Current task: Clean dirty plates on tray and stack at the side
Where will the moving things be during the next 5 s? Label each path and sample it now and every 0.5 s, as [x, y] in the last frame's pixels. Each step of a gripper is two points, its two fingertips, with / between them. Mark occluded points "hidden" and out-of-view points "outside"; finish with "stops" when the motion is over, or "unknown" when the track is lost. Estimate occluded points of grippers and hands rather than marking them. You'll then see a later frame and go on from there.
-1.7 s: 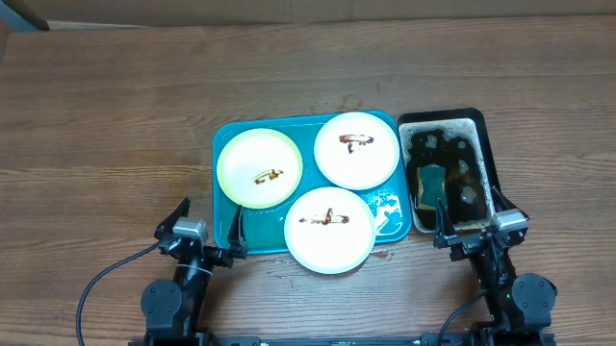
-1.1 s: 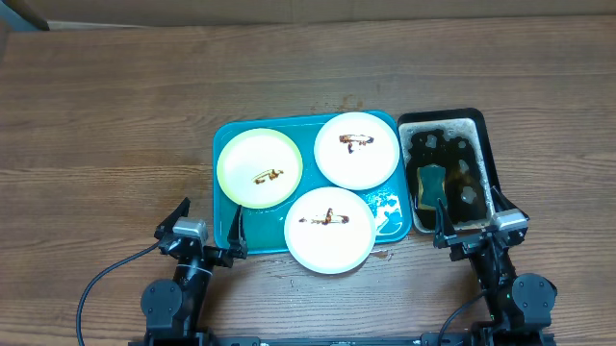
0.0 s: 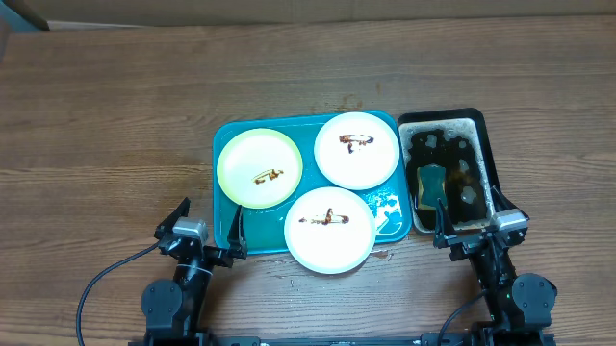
robot's left gripper: [190, 200]/[239, 207] [190, 200]/[239, 207] [190, 200]/[239, 207] [190, 200]/[239, 207] [190, 200]/[239, 207] [188, 200]/[238, 206] [189, 207]/[237, 208] [182, 199]/[232, 193] [195, 207]/[241, 199] [194, 166]/[240, 162] [211, 142]/[250, 142]
robot's right gripper: [439, 200]/[491, 190] [439, 200]/[490, 190] [439, 200]/[490, 190] [439, 200]/[490, 190] [439, 200]/[490, 190] [439, 199]/[490, 188] [443, 197]/[490, 196] [437, 173]/[483, 179] [430, 174]/[473, 181] stops

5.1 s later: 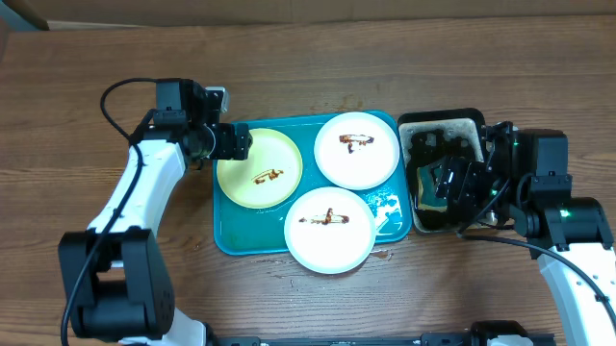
yellow-green plate: [260, 168] [260, 168] [267, 172] [273, 173] [251, 169] [236, 171] [234, 174] stops
green and yellow sponge: [431, 187] [431, 187] [431, 187] [431, 187] [431, 187] [431, 187] [432, 188] [433, 191] [434, 184] [436, 173] [438, 167]
robot's left gripper: [213, 140]/[250, 141] [220, 148]/[253, 149] [230, 160]/[246, 160] [239, 167]/[239, 167] [210, 163]/[210, 163] [193, 176]/[193, 176] stops
robot's right gripper: [430, 171]/[474, 181] [431, 173]/[473, 182] [431, 173]/[473, 183] [431, 173]/[472, 182] [435, 168]/[474, 177] [437, 152]/[469, 160] [429, 183]/[450, 187] [427, 185]/[444, 188] [435, 192]/[437, 193] [442, 161]/[443, 161] [439, 183]/[439, 183]

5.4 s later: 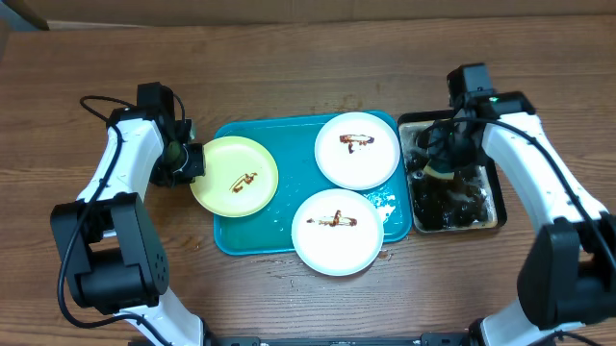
yellow-green plate: [234, 177] [237, 177] [238, 177] [238, 177] [241, 176] [246, 177] [254, 178] [258, 181] [261, 177] [262, 173] [262, 180]
green and yellow sponge: [440, 161] [452, 161] [461, 158] [454, 152] [432, 151] [341, 146] [270, 170] [259, 178] [260, 183] [267, 178] [274, 168]
robot's left gripper: [193, 180]/[193, 180] [197, 180]/[197, 180] [197, 180]/[197, 180] [197, 180]/[197, 180] [200, 179]/[200, 179] [205, 179]/[205, 179] [217, 179]/[217, 179] [220, 181]/[220, 181] [221, 181]/[221, 181] [223, 185]/[223, 185] [223, 190]/[223, 190]
robot's right gripper: [446, 156]/[447, 156] [454, 156]/[455, 156] [484, 155]/[485, 155] [481, 152]/[481, 152] [449, 149]/[450, 149] [339, 143]/[339, 143] [272, 173]/[272, 172] [261, 177]/[261, 177] [253, 195]/[253, 195] [277, 182]/[278, 182] [278, 150]/[278, 150]

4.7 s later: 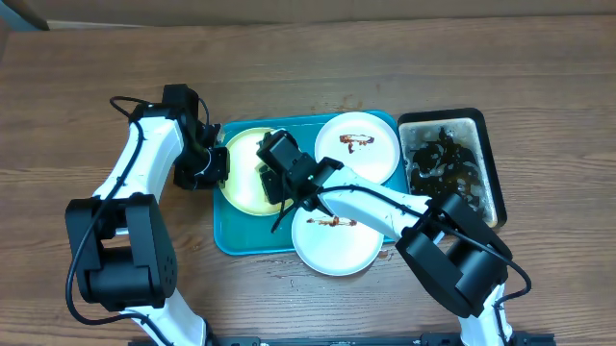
yellow-green plate: [261, 171] [263, 185] [263, 187] [264, 186] [264, 186] [266, 185] [265, 195] [266, 195] [270, 184] [273, 173] [275, 187]
white plate: [338, 232] [339, 233] [340, 233] [341, 233] [341, 233] [342, 233] [347, 233] [350, 233] stops
green and yellow sponge: [272, 173] [274, 165] [275, 163] [310, 137] [288, 152] [280, 164] [287, 177] [291, 180] [288, 169] [286, 159] [281, 128]
robot's right gripper: [277, 177]/[278, 177] [284, 157]/[284, 157] [283, 173]/[283, 173] [315, 139]/[316, 139] [294, 153]/[295, 152] [283, 162]/[283, 162] [287, 167]/[287, 167] [291, 189]/[291, 189] [271, 173]/[274, 172] [291, 155]/[292, 155] [288, 124]/[288, 124]

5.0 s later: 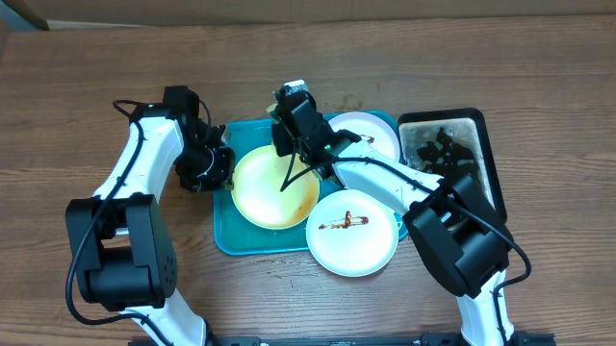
yellow-green plate: [275, 187] [275, 197] [279, 194] [284, 189] [289, 183] [293, 196] [275, 192] [247, 179] [238, 174] [249, 140] [249, 138]
white plate: [352, 233] [356, 233] [358, 233] [359, 233] [360, 233] [379, 259] [385, 267] stops
green and yellow sponge: [281, 128] [298, 151] [335, 158] [377, 161] [420, 164] [429, 166] [436, 168] [445, 170] stops
robot's left gripper: [232, 188]/[232, 188] [232, 188]/[232, 188] [228, 174]/[228, 174] [220, 184]/[244, 179] [248, 211]/[265, 207] [257, 210]/[258, 210] [239, 193]/[239, 193] [206, 180]/[206, 180] [198, 166]/[198, 166] [224, 131]/[224, 131] [224, 128]/[224, 128]
robot's right gripper: [288, 124]/[288, 124] [306, 149]/[307, 149] [317, 132]/[318, 132] [407, 152]/[408, 152] [434, 155]/[434, 155] [433, 158]/[434, 158] [434, 159]/[434, 159] [450, 161]/[450, 161] stops

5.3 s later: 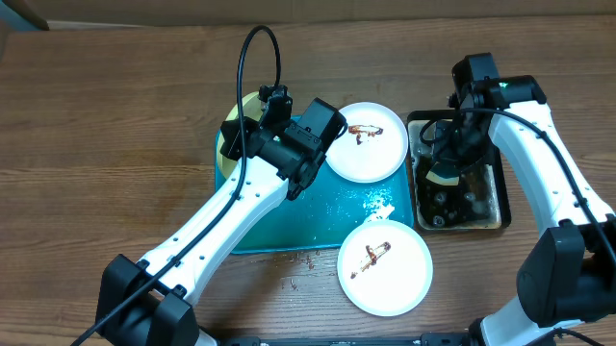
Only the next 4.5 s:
yellow-green plate: [249, 136] [221, 161] [150, 161] [137, 171] [140, 180] stops
green and yellow sponge: [444, 171] [444, 172] [445, 174] [445, 176] [462, 176] [468, 176] stops
robot's left gripper: [223, 128]/[223, 128] [193, 144]/[194, 144] [112, 179]/[112, 179] [100, 192]/[100, 192] [129, 177]/[150, 163] [273, 168]/[298, 173] [325, 198]/[349, 213] [331, 221]/[351, 233] [335, 213]/[357, 226] [342, 235]/[355, 246]
robot's right gripper: [448, 162]/[448, 162] [448, 162]/[448, 162] [449, 164]/[449, 164] [449, 166]/[449, 166] [462, 166]/[462, 166] [475, 166]/[475, 166] stops

